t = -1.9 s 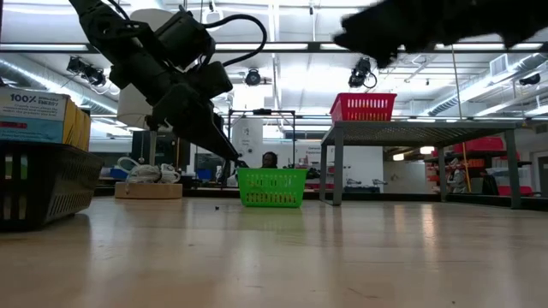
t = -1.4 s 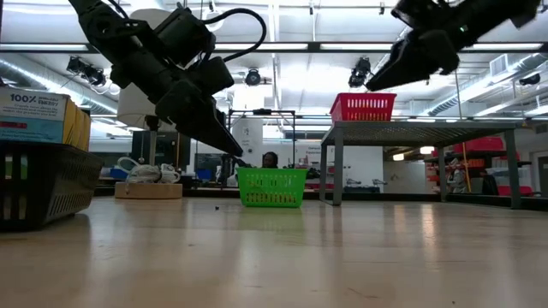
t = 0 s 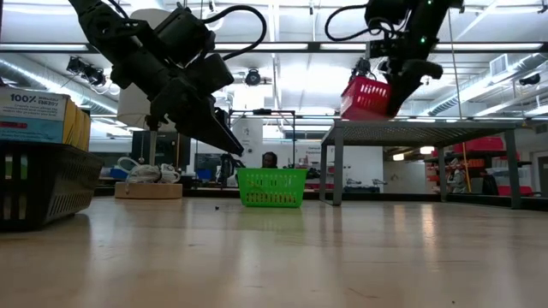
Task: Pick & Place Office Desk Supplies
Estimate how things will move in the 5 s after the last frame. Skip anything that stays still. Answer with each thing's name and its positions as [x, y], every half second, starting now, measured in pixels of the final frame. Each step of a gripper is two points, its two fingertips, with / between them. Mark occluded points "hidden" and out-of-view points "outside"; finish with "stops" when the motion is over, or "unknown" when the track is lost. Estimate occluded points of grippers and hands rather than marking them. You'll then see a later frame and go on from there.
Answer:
red plastic basket: [367, 100] [405, 101] [432, 104] [443, 108] [446, 107] stops
robot's left gripper: [242, 151]/[236, 150] [242, 151]/[235, 149] [242, 151]/[235, 149] [242, 151]/[235, 149] [242, 151]/[235, 149] [242, 151]/[235, 149] [224, 151]/[217, 150] [209, 134]/[203, 133] stops
robot's right gripper: [387, 113]/[386, 113] [427, 108]/[426, 108] [460, 107]/[459, 107] [476, 117]/[472, 117] [476, 115]/[465, 115] [435, 86]/[427, 87] [356, 114]/[348, 115] [286, 141]/[281, 142] [281, 167]/[277, 167] [279, 186]/[274, 184] [280, 190]/[279, 190]

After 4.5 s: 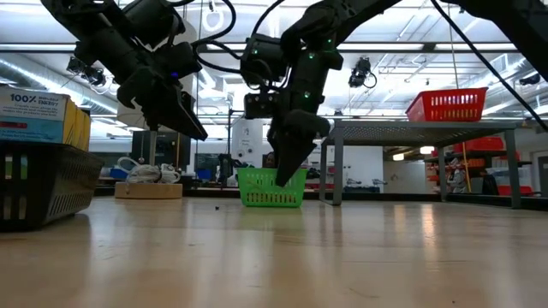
red plastic basket: [447, 107] [447, 107] [447, 107] [447, 107] [447, 107] [447, 107] [448, 107] [452, 107] [457, 106] [463, 106] [465, 106]
green plastic basket: [271, 187] [271, 187] [289, 139] [304, 76] [330, 77] [352, 101] [379, 104] [391, 105] [398, 104] [403, 105] [405, 105]
robot's right gripper: [279, 186]/[274, 184] [280, 190]/[279, 190] [292, 145]/[292, 145] [310, 67]/[310, 67] [326, 60]/[326, 60] [357, 98]/[357, 98] [388, 103]/[388, 103] [400, 105]/[400, 105] [410, 103]/[410, 103] [418, 104]/[418, 104] [420, 105]/[420, 105]

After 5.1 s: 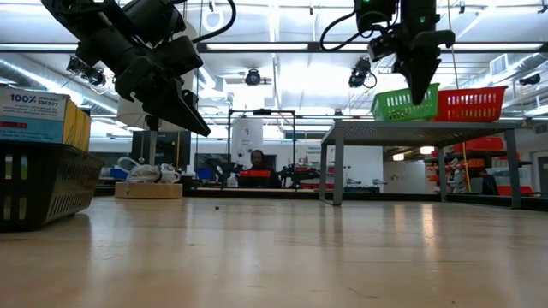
robot's left gripper: [209, 133]/[202, 131] [209, 133]/[202, 131] [209, 133]/[202, 131] [209, 133]/[202, 130] [210, 132]/[202, 130] [210, 132]/[202, 130] [210, 132]/[202, 130] [200, 127]/[192, 124] [95, 79]/[65, 55] outside outside
robot's right gripper: [419, 105]/[419, 105] [412, 105]/[409, 107] [404, 100]/[400, 102] [365, 77]/[365, 78] [366, 113]/[366, 113] [376, 112]/[376, 112] [390, 110]/[390, 110] [328, 88]/[326, 89] [330, 65]/[317, 71] [298, 18]/[279, 31] [191, 62]/[179, 72]

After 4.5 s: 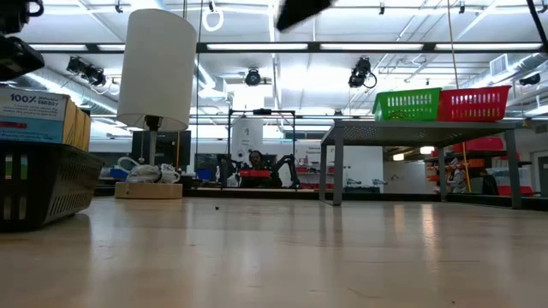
black plastic basket: [17, 185] [23, 185] [40, 185] [148, 186] [220, 188] [237, 188] [244, 187] [282, 175] [282, 88] [299, 87] [310, 100]
Crayola cardboard box: [27, 142] [33, 142] [50, 143] [163, 146] [233, 149] [245, 149] [247, 150] [279, 148] [279, 62] [295, 69] [307, 85]
robot's left gripper: outside outside outside [94, 177]/[65, 179] [181, 153]/[163, 151] [176, 168]/[161, 172] [188, 159]/[179, 165] [192, 155]/[185, 161] [187, 153]/[179, 157] stops
robot's right gripper: [298, 18]/[279, 31] [191, 62]/[179, 72] [209, 87]/[196, 91] [190, 45]/[180, 62] [255, 121]/[242, 124] [274, 201]/[260, 193] [270, 203]/[269, 202] [300, 182]/[300, 182] [300, 93]/[300, 93] [311, 79]/[311, 79] [322, 103]/[322, 103]

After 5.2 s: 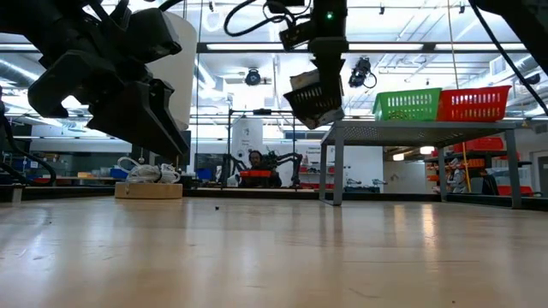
black plastic basket: [314, 104] [323, 98] [307, 93] [269, 93] [272, 114] [294, 123] [311, 113] [331, 101] [343, 100] [351, 108] [352, 108]
Crayola cardboard box: [312, 91] [323, 91] [307, 88] [271, 87] [273, 103] [291, 106] [307, 95] [325, 85] [337, 86] [349, 96] [350, 96]
robot's right gripper: [325, 99]/[325, 99] [332, 87]/[332, 87] [312, 81]/[312, 81] [276, 66]/[276, 66] [281, 122]/[281, 122] [304, 124]/[304, 124] [318, 106]/[318, 106] [343, 93]/[343, 93] [356, 95]/[356, 95] [359, 101]/[359, 101] [359, 101]/[360, 101]

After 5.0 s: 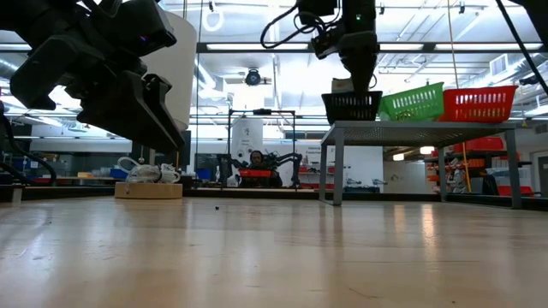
robot's left gripper: [183, 147]/[173, 150] [195, 125]/[183, 125] outside outside outside stops
robot's right gripper: [359, 101]/[360, 101] outside outside outside/[407, 8] [407, 56]/[407, 56] [423, 76]/[423, 76] [428, 90]/[428, 90] [429, 87]/[429, 87] [441, 97]/[441, 97] [432, 99]/[432, 99] [427, 80]/[427, 80]

